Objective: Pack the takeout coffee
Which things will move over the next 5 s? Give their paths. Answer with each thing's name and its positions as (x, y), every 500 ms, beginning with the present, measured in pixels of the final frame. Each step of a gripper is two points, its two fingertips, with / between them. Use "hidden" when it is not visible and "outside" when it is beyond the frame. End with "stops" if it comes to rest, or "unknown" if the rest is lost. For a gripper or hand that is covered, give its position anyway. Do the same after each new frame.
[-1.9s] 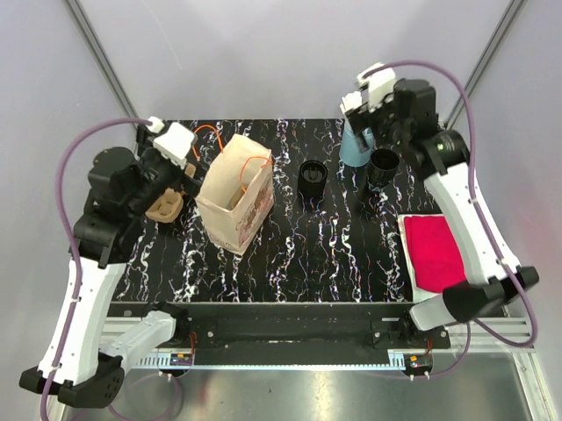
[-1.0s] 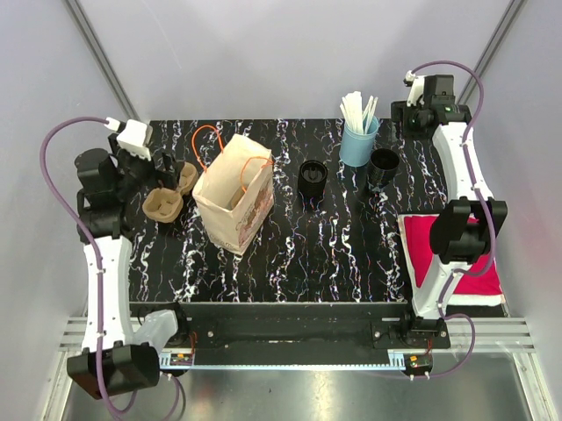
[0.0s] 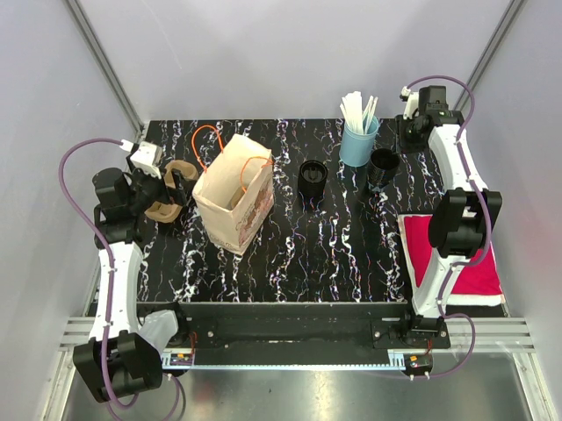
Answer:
black coffee cup: (382, 168) (382, 168) (382, 168) (381, 168) (380, 168) (379, 167) (378, 166) (381, 160) (385, 145) (377, 152) (356, 183)
robot's right gripper: (395, 152)/(402, 152) (395, 155)/(401, 155) (396, 156)/(400, 155) (396, 156)/(399, 156) (397, 156)/(397, 156) (396, 156)/(396, 156) (396, 155)/(396, 155) (398, 150)/(398, 150) (403, 136)/(403, 136) (404, 126)/(404, 126) (359, 167)/(359, 167)

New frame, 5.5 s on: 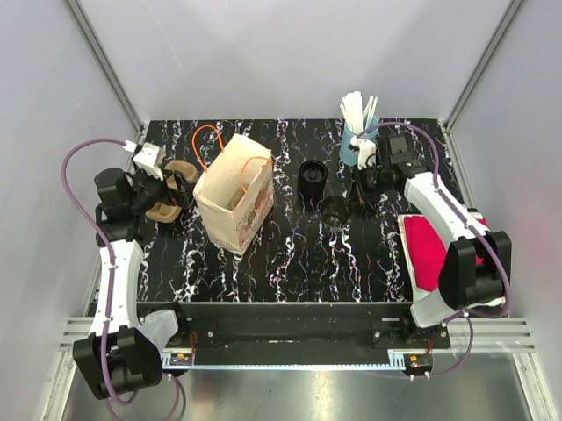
robot's right gripper: (348, 201)/(348, 201) (346, 206)/(346, 206) (346, 209)/(346, 209) (343, 210)/(351, 207) (341, 154)/(353, 149) (324, 166)/(336, 161) (320, 171)/(331, 167) (324, 169)/(326, 169) stops

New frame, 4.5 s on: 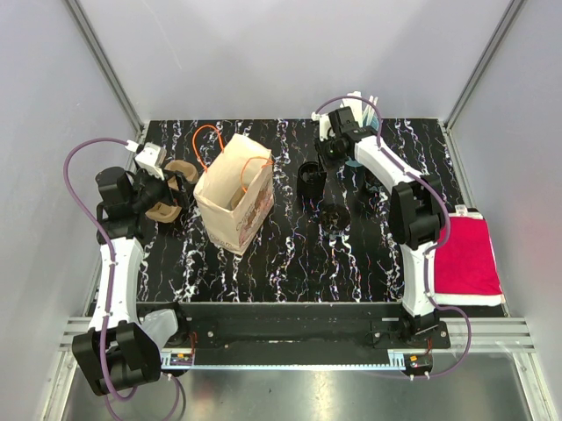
black cup lid: (312, 173) (312, 173) (311, 172) (310, 168) (312, 164) (320, 157) (337, 164) (337, 176) (330, 184) (328, 190) (327, 192)
robot's left gripper: (175, 173)/(200, 183) (175, 173)/(200, 183) (175, 173)/(200, 183) (175, 173)/(201, 183) (174, 171)/(200, 182) (165, 136)/(194, 163) (260, 152)/(268, 190) (305, 179)/(298, 212) (323, 181)/(314, 214) (328, 186)/(318, 216) (328, 196)/(324, 206)
robot's right gripper: (320, 171)/(325, 169) (322, 172)/(325, 171) (321, 171)/(322, 170) (321, 163)/(322, 163) (323, 161)/(324, 161) (332, 149)/(333, 149) (348, 160)/(348, 160) (343, 174)/(344, 174) (340, 184)/(340, 183) (334, 189)/(334, 189) (332, 190)/(332, 190)

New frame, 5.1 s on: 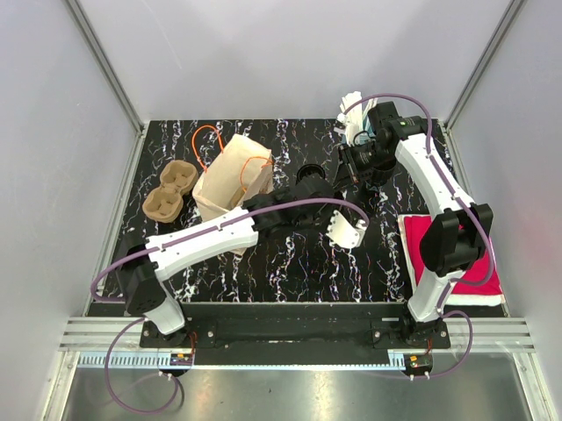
black cup lid: (327, 192) hidden (318, 162) (329, 167) (337, 174) (342, 176) (343, 176) (343, 175) (343, 173) stops
robot's left gripper: (327, 199)/(325, 205) (326, 201)/(326, 206) (311, 172)/(313, 177) (334, 174)/(336, 176) (339, 177)/(341, 176) (342, 176)/(344, 175) (343, 177)/(345, 176) (344, 176)/(345, 176) (344, 174)/(345, 173) stops
robot's right gripper: (332, 190)/(333, 190) (334, 188)/(346, 183) (365, 180)/(388, 161) (354, 213)/(366, 182) (343, 221)/(346, 192) (339, 217)/(341, 197) (340, 209)/(343, 191) (342, 196)/(343, 188) (341, 193)/(343, 185) (341, 190)/(342, 186) (340, 187)/(341, 186)

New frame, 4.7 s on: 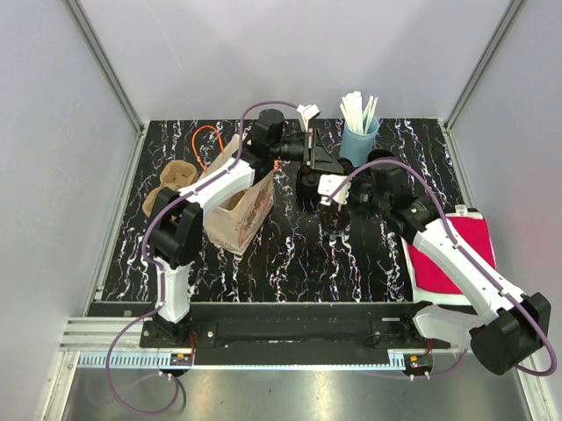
black cup lid: (343, 171) (345, 170) (349, 172) (360, 181) (366, 186) (368, 183) (370, 179) (369, 178) (368, 180) (361, 190) (349, 204)
paper bag with orange handles: (235, 194) (235, 194) (235, 194) (235, 194) (235, 194) (235, 193) (234, 192) (227, 189) (214, 184) (206, 182) (206, 182)
robot's left gripper: (343, 171)/(344, 170) (340, 172)/(347, 169) (318, 124)/(330, 134) (301, 141)/(315, 171) (309, 209)/(311, 243) (289, 222)/(289, 254) (278, 222)/(274, 251) (261, 211)/(259, 239) (246, 203)/(247, 230) (258, 191)/(265, 218) (283, 187)/(298, 208)
robot's right gripper: (341, 187)/(341, 186) (342, 189)/(342, 188) (348, 190)/(348, 190) (356, 191)/(356, 191) (362, 196)/(362, 196) (366, 191)/(366, 191) (367, 187)/(367, 187) (368, 186)/(368, 186) (365, 188)/(365, 188) (361, 195)/(361, 195) (346, 213)/(346, 213)

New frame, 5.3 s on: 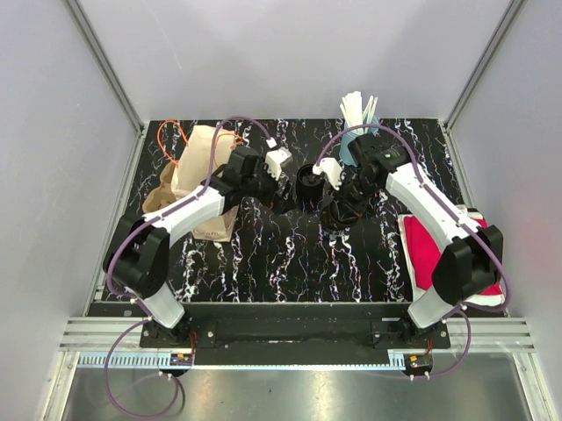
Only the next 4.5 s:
black cup lid: (343, 210) (337, 214) stops
robot's left gripper: (279, 189)/(296, 206) (277, 189)/(293, 205) (277, 188)/(294, 203) (282, 170)/(298, 191) (282, 173)/(295, 197) (277, 172)/(290, 196) stops
robot's right gripper: (341, 217)/(341, 217) (335, 218)/(335, 218) (333, 218)/(333, 218) (332, 219)/(332, 219) stops

